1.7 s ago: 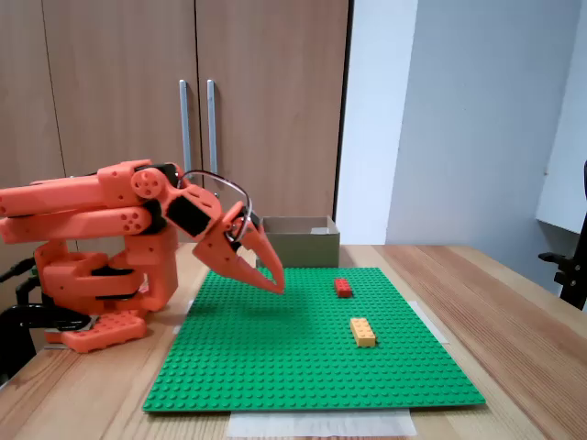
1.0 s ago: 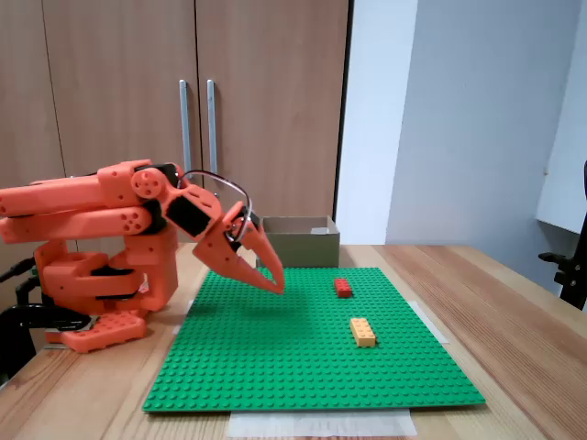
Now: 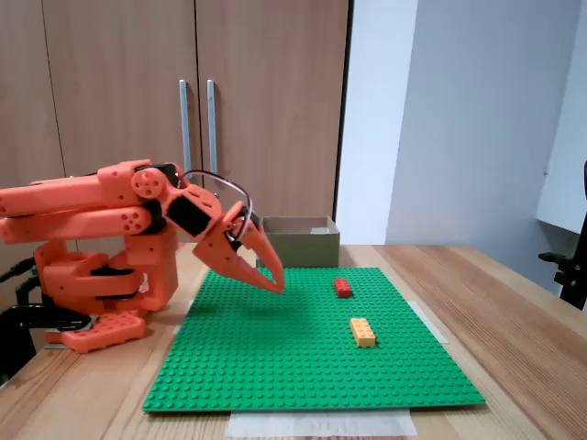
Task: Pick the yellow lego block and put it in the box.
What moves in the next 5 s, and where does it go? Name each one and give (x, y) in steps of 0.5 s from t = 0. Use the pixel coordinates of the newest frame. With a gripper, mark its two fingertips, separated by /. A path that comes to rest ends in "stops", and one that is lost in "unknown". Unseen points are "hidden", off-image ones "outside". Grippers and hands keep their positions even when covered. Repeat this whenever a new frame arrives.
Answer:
gripper: (277, 305)/(277, 305) (278, 304)/(278, 304) (276, 298)/(276, 298) (277, 279)/(277, 279) (278, 257)/(278, 257) (280, 242)/(280, 242) (284, 242)/(284, 242) (287, 247)/(287, 247) (308, 230)/(308, 230) (315, 236)/(315, 236) (314, 255)/(319, 254)

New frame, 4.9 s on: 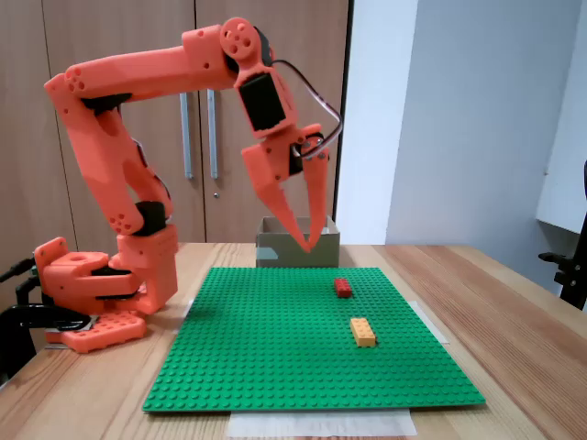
gripper: (312, 251)/(312, 251) (313, 282)/(330, 279) (317, 325)/(338, 324) (326, 330)/(350, 331) (335, 324)/(374, 325) (338, 332)/(377, 334) (338, 335)/(378, 337) (345, 338)/(386, 337) (346, 337)/(387, 335) (335, 335)/(377, 336) (333, 336)/(376, 336)

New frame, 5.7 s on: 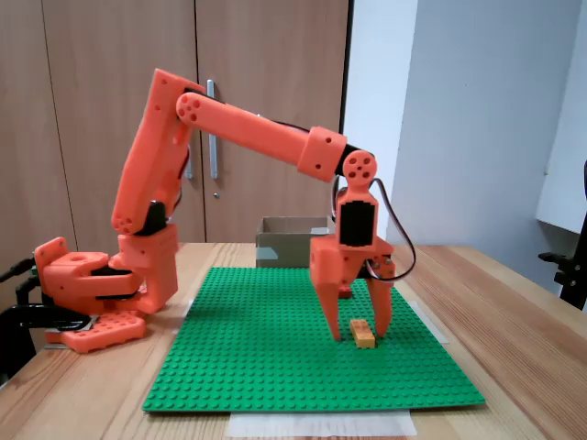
yellow lego block: (361, 334) (350, 334) (341, 333) (345, 323) (356, 292) (353, 257) (339, 220) (317, 206) (292, 200) (288, 209) (291, 219)
gripper: (336, 341)/(370, 341) (335, 341)/(355, 341) (330, 339)/(344, 339) (337, 327)/(351, 327) (349, 295)/(363, 295) (342, 260)/(354, 259) (332, 221)/(341, 218) (313, 212)/(321, 209) (288, 205)/(293, 202) (286, 214)/(291, 210) (290, 226)/(294, 222)

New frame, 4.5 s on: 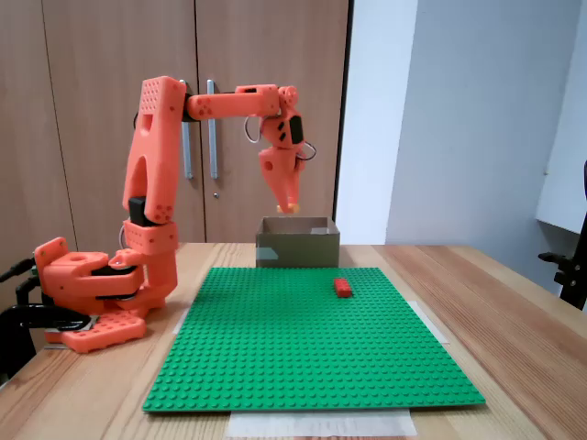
gripper: (286, 214)/(291, 210) (290, 226)/(294, 222) (289, 240)/(293, 236) (287, 248)/(290, 244) (290, 247)/(294, 242) (296, 249)/(302, 240) (293, 250)/(301, 240) (314, 217)/(324, 205) (335, 190)/(348, 175) (360, 181)/(379, 162) (349, 184)/(367, 161)

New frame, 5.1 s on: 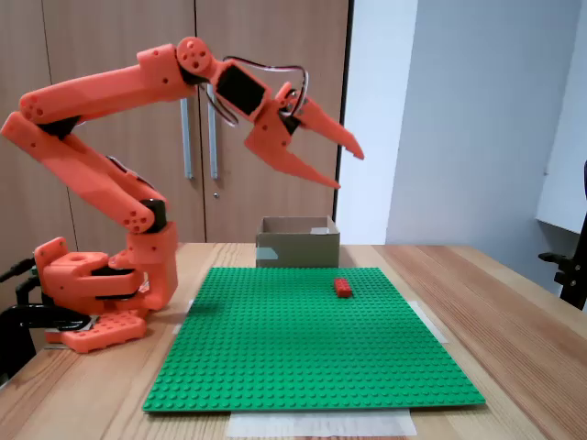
gripper: (342, 192)/(360, 169) (322, 213)/(339, 191) (307, 233)/(320, 213) (299, 240)/(309, 226) (297, 255)/(300, 250) (297, 257)/(297, 257) (299, 267)/(299, 267) (296, 282)/(296, 282) (292, 289)/(292, 289) (288, 296)/(288, 296) (282, 303)/(282, 303)

